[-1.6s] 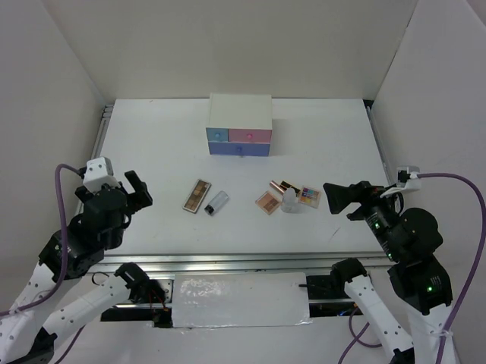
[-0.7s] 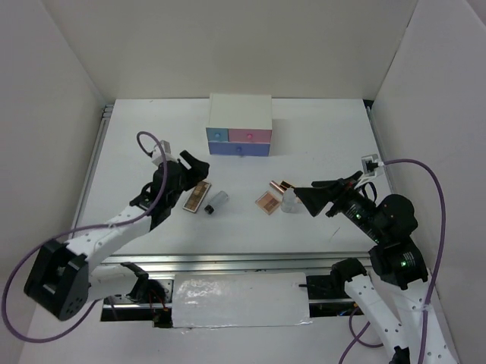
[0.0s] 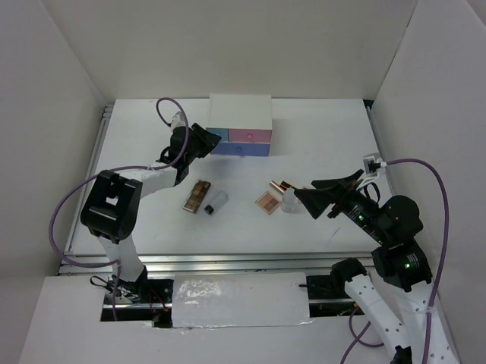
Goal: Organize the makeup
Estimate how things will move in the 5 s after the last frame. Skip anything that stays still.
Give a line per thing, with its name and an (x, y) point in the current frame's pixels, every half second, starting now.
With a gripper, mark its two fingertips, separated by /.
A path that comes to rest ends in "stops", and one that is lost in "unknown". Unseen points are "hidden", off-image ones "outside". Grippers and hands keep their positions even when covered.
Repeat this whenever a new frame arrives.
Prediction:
small light-blue drawer: (217, 135) (217, 135) (217, 135) (217, 136) (217, 139) (218, 144) stops
robot's left gripper: (213, 142)/(219, 136) (213, 143)/(221, 135) (215, 139)/(221, 134) (216, 138)/(220, 134) (217, 146)/(221, 143) (218, 155)/(222, 151) (220, 157)/(224, 153) (219, 163)/(223, 159) (214, 169)/(229, 158) (207, 170)/(226, 161) (176, 185)/(201, 183)
robot's right gripper: (295, 187)/(311, 179) (294, 187)/(311, 179) (294, 187)/(310, 179) (293, 187)/(309, 179) (293, 187)/(309, 179) (294, 187)/(310, 179) (294, 186)/(311, 178) (292, 183)/(309, 178) (286, 170)/(308, 171) (293, 170)/(306, 173) (288, 183)/(303, 183)

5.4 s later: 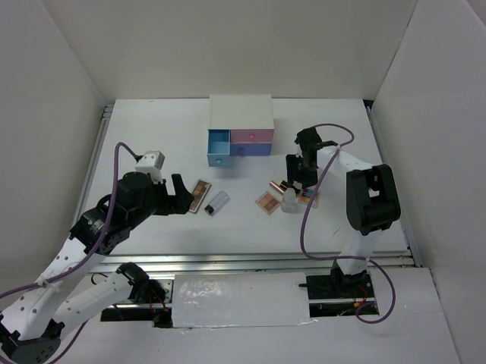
black and gold lipstick: (290, 187) (290, 187) (291, 187) (292, 186) (294, 185) (295, 178) (279, 160) (236, 136) (217, 134) (219, 148) (219, 148)
robot's right gripper: (289, 186)/(304, 187) (287, 185)/(301, 186) (282, 185)/(296, 185) (284, 183)/(298, 182) (286, 187)/(301, 185) (290, 184)/(297, 183) (287, 155)/(294, 155) (229, 134)/(235, 134) (211, 133)/(221, 135) (215, 129)/(234, 131) (268, 156)/(286, 154)

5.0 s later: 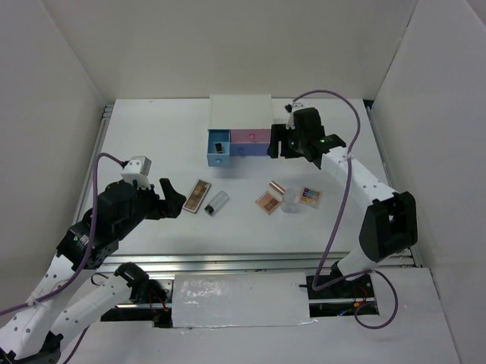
rose-gold lipstick tube: (277, 187) (277, 187) (277, 187) (278, 188) (274, 177) (255, 136) (222, 134) (222, 144) (225, 148) (226, 147) hidden
robot's left gripper: (159, 195)/(185, 196) (161, 196)/(187, 197) (162, 197)/(188, 197) (162, 197)/(188, 198) (162, 197)/(188, 198) (162, 197)/(188, 197) (161, 196)/(187, 197) (161, 197)/(187, 197) (203, 195)/(204, 195) (227, 161)/(227, 160) (229, 147)/(229, 147)
robot's right gripper: (268, 151)/(286, 150) (270, 178)/(284, 177) (273, 187)/(285, 185) (276, 188)/(283, 187) (280, 183)/(286, 182) (257, 128)/(263, 129) (215, 130)/(220, 131) (211, 128)/(225, 133) (256, 142)/(269, 145) (285, 159)/(297, 158) (275, 165)/(286, 163)

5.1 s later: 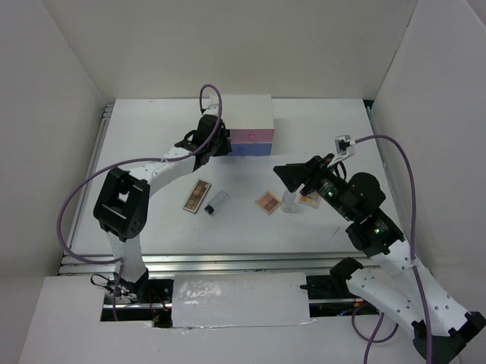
pink drawer: (252, 136) (252, 136) (252, 136) (252, 136) (252, 136) (252, 136) (252, 140) (253, 145) stops
robot's left gripper: (228, 145)/(229, 145) (225, 138)/(225, 138) (202, 154)/(225, 148) (163, 180)/(189, 177) (162, 193)/(188, 193) (162, 193)/(189, 194) (162, 193)/(189, 194) (162, 193)/(188, 194) (161, 193)/(188, 194) (159, 193)/(186, 193) (154, 193)/(182, 192)
robot's right gripper: (274, 165)/(286, 163) (266, 162)/(279, 160) (262, 148)/(272, 154) (248, 139)/(254, 145) (248, 136)/(252, 141) (249, 136)/(251, 139) (251, 142)/(252, 145) (252, 153)/(254, 156) (250, 156)/(254, 164) (250, 147)/(257, 156) (282, 162)/(302, 173)

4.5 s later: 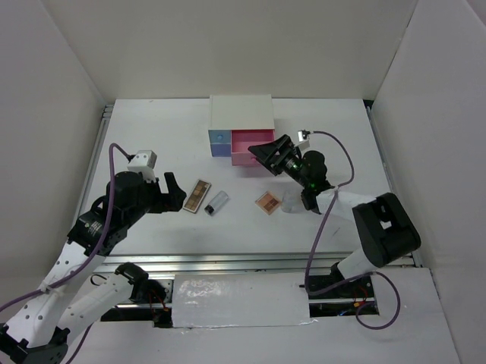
clear plastic bottle: (289, 201) (289, 201) (289, 201) hidden hidden (262, 159) (250, 147) (240, 143) (246, 143) (246, 143) hidden
robot's right gripper: (250, 147)/(258, 156) (284, 165)/(305, 175) (284, 193)/(306, 200) (281, 195)/(298, 198) (284, 191)/(296, 193) (260, 141)/(271, 145) (246, 132)/(254, 139) (243, 126)/(257, 142) (239, 115)/(258, 127) (236, 130)/(257, 131) (247, 137)/(255, 137)

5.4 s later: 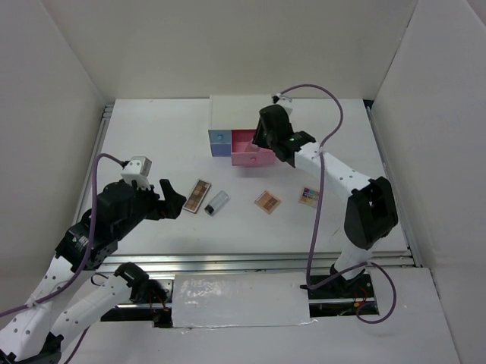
clear bottle with black cap: (216, 202) (216, 202) (216, 202) (216, 202) (216, 202) (216, 202) (224, 203) hidden hidden hidden (245, 136)
robot's left gripper: (160, 195)/(186, 197) (160, 195)/(186, 197) (160, 195)/(186, 197) (161, 195)/(187, 197) (187, 201)/(213, 203) (206, 200)/(225, 202) (220, 202)/(231, 205) (243, 145)/(253, 153) (244, 130)/(250, 140) (237, 117)/(256, 136) (166, 134)/(197, 130)
robot's right gripper: (256, 135)/(264, 137) (256, 137)/(261, 141) (251, 135)/(263, 144) (256, 112)/(278, 123) (272, 138)/(297, 141) (278, 164)/(300, 160) (285, 165)/(308, 160) (285, 160)/(309, 155) (280, 160)/(304, 155) (286, 155)/(309, 155) (269, 172)/(269, 172)

